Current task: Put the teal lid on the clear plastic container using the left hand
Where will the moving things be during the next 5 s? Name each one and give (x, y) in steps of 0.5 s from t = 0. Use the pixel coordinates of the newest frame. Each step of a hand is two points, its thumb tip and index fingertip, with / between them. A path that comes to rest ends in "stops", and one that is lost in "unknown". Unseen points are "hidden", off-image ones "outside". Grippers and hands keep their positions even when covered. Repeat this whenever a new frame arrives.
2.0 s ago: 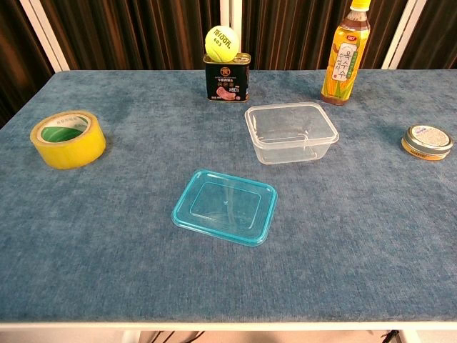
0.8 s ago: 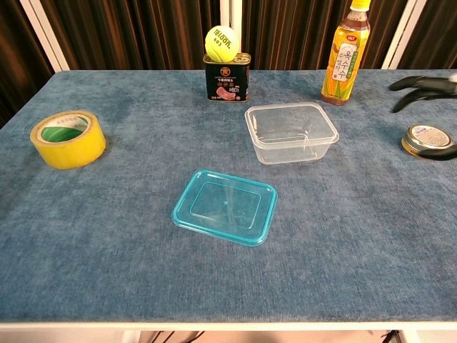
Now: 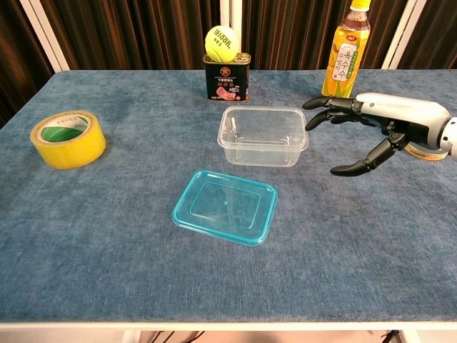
teal plastic lid: (225, 207) (225, 207) (225, 207) (225, 207) (225, 207) (225, 207) (225, 207) (224, 204) (220, 197) (215, 155) (243, 114)
left robot hand: outside outside (46, 172)/(103, 111) (132, 217)/(201, 152) (165, 230)/(234, 165) (182, 234)/(241, 170) (189, 235)/(243, 173) (188, 233)/(242, 172) (184, 227)/(238, 166) (179, 188)/(229, 123) (211, 147)/(252, 86)
right robot hand: (331, 171)/(306, 129) (359, 152)/(333, 86) (448, 94)/(439, 25) outside outside outside outside outside outside outside outside

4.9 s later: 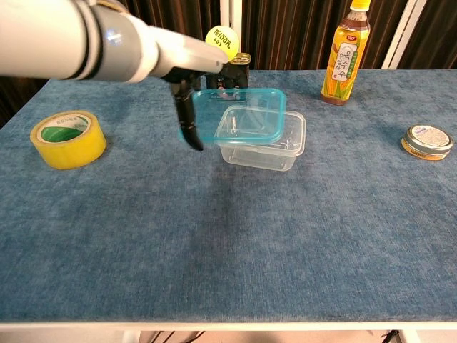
teal plastic lid: (235, 116) (268, 112) (273, 122) (265, 124) (262, 126) (259, 128) stops
left robot hand: (201, 149)/(245, 86) (241, 140)/(275, 87) (246, 147)/(283, 99) (238, 147)/(275, 101) (236, 149)/(273, 104) (233, 151)/(270, 106) (229, 149)/(266, 104) (229, 146)/(271, 99) (225, 162)/(271, 124) (227, 178)/(271, 141) (216, 162)/(256, 124)

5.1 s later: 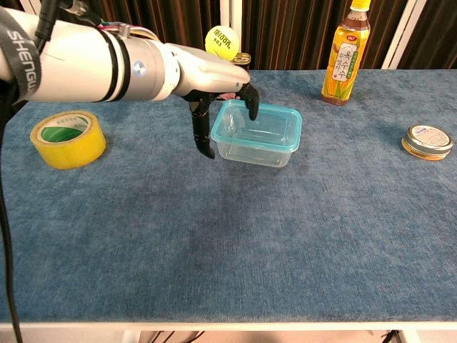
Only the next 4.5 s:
left robot hand: (214, 158)/(253, 119) (199, 165)/(237, 129) (200, 166)/(236, 130) (214, 146)/(248, 111) (211, 153)/(243, 118) (208, 156)/(241, 120) (200, 161)/(241, 121) (186, 181)/(231, 141) (178, 148)/(219, 102) outside

